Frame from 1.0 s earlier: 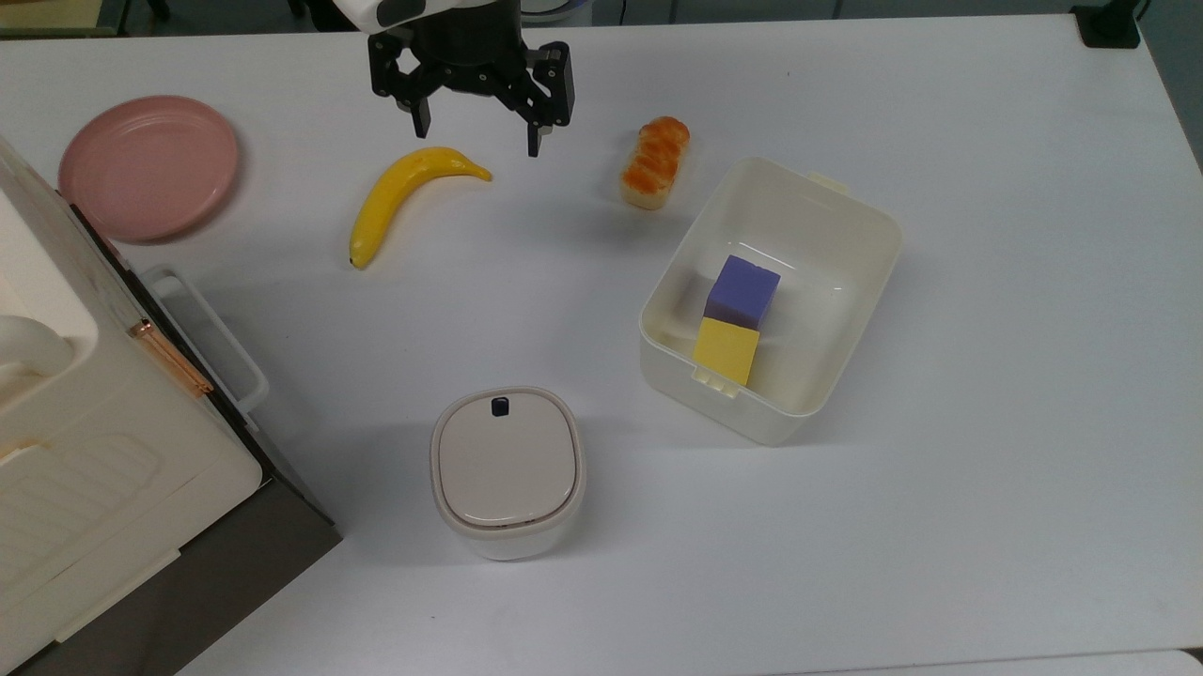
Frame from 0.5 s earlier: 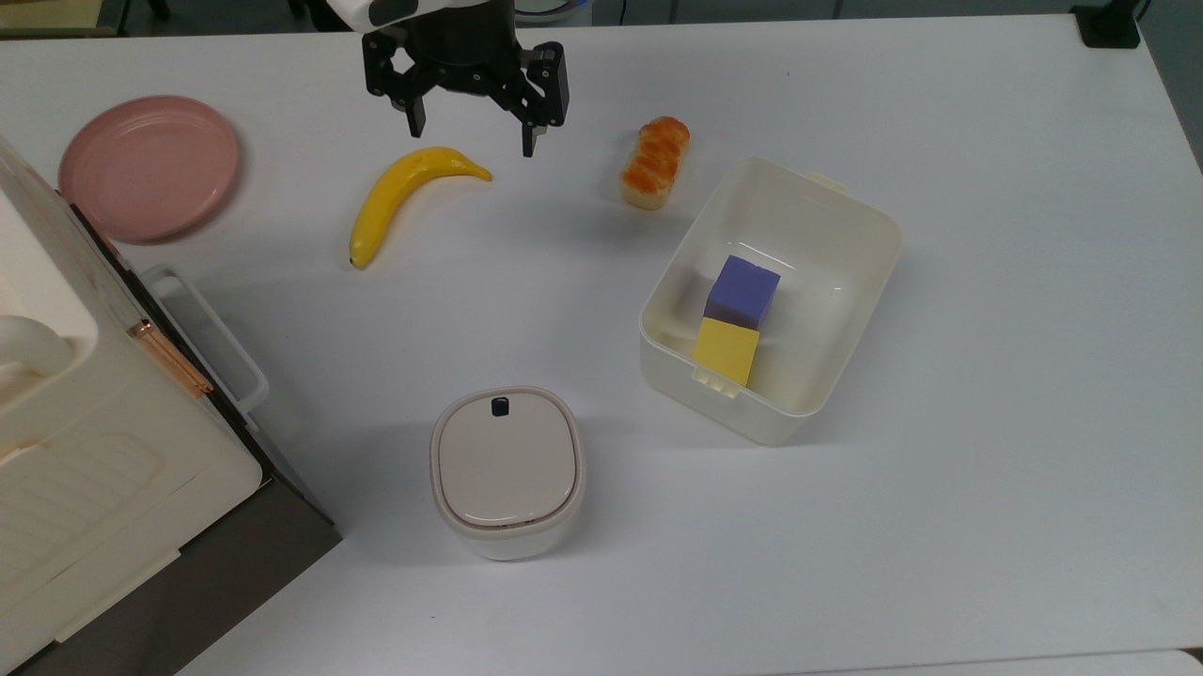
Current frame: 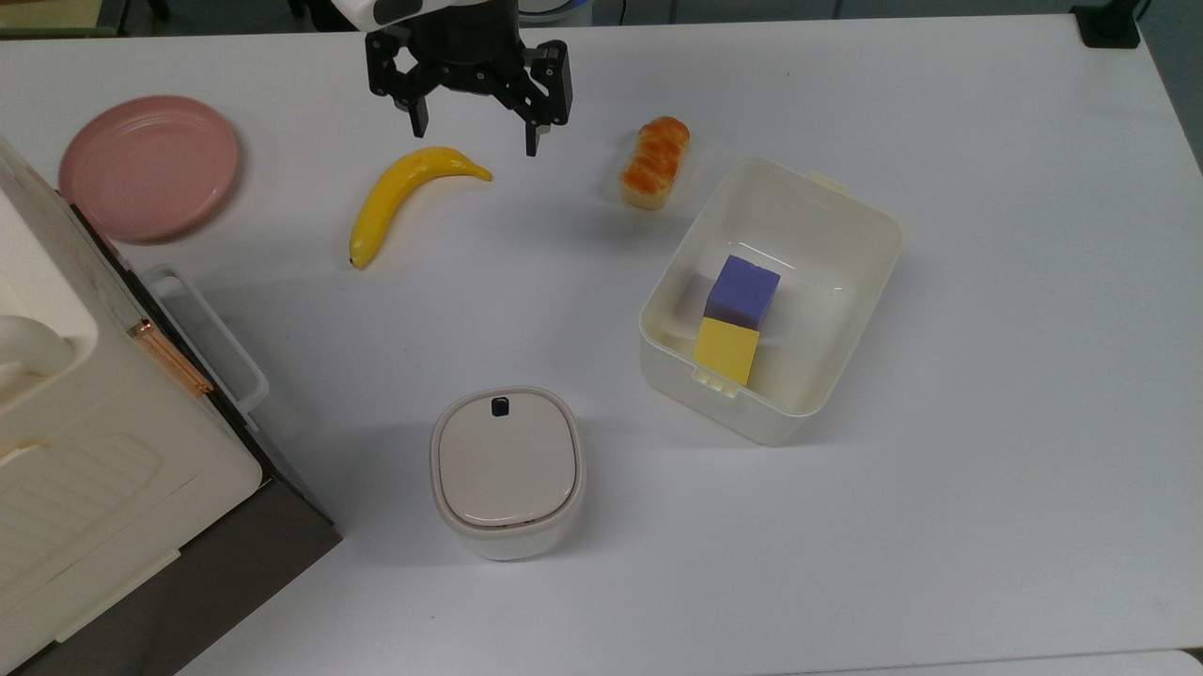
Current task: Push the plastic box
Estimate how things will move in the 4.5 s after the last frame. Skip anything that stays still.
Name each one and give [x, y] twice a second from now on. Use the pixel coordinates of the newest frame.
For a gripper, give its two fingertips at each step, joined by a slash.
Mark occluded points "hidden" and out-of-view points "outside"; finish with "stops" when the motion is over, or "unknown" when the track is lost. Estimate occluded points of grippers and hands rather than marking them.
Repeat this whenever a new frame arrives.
translucent plastic box: [769, 300] [769, 300] [769, 300] [769, 300] [769, 300] [769, 300] [785, 306] [804, 311] [814, 314] [814, 314]
blue cube: [742, 295] [742, 295] [742, 295] [742, 295] [742, 295] [742, 295] [753, 301] [770, 306] [780, 308] [780, 308]
yellow cube: [724, 353] [724, 353] [724, 353] [724, 353] [724, 353] [724, 353] [742, 362] [760, 368] stops
gripper: [424, 133]/[526, 149] [421, 135]/[524, 146] [455, 141]/[559, 142] [588, 182]/[677, 145] [591, 227]/[645, 163] [617, 252]/[656, 184] [663, 282]/[694, 215] [697, 289]/[728, 224] [613, 265]/[667, 208] [416, 125]/[520, 120]

